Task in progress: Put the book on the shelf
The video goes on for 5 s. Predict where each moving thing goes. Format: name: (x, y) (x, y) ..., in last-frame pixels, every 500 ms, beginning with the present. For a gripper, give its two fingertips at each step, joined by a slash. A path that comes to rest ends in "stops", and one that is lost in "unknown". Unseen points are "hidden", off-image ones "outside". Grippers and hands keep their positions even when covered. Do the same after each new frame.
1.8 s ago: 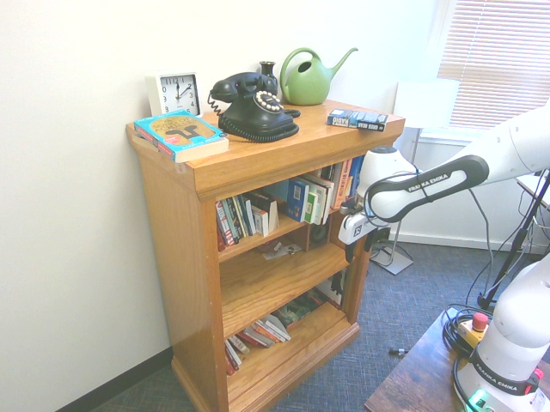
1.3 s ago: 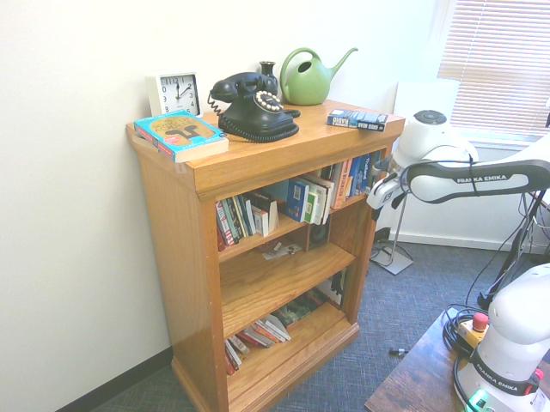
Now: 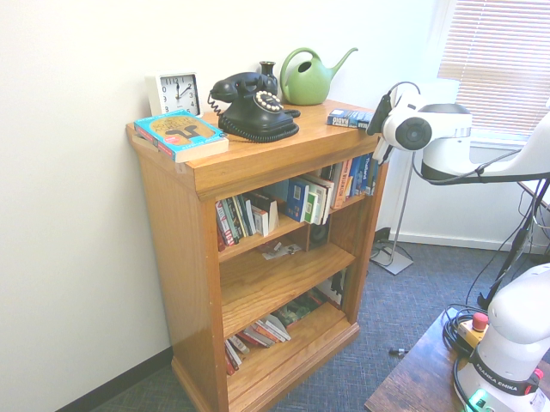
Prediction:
blue Greg Bear paperback: (357, 119) (357, 119) (357, 119) (357, 119) (357, 118) (368, 113) (382, 129) (379, 179) (353, 210) (326, 213) (307, 212)
gripper: (396, 110)/(382, 135) (389, 110)/(377, 135) (383, 107)/(371, 132) (382, 112)/(374, 128) (380, 117)/(378, 122) (385, 119)/(382, 124) (414, 130)/(410, 135) (402, 196)/(399, 200) (370, 210)/(367, 213) (350, 205)/(347, 208) (325, 212)/(323, 216)

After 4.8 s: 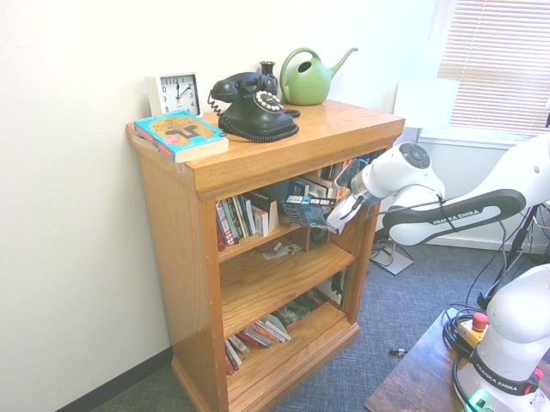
blue Greg Bear paperback: (311, 212) (302, 211) (300, 207) (298, 204) (290, 204) (283, 201) (283, 202) (285, 204) stops
gripper: (333, 209)/(330, 213) (321, 211)/(319, 215) (308, 208)/(306, 212) (320, 203)/(317, 206) (309, 205)/(306, 208) (295, 203)/(292, 206) (293, 202)/(290, 205) (295, 199)/(288, 207) (305, 194)/(290, 208) (320, 195)/(305, 209) (338, 195)/(322, 210)

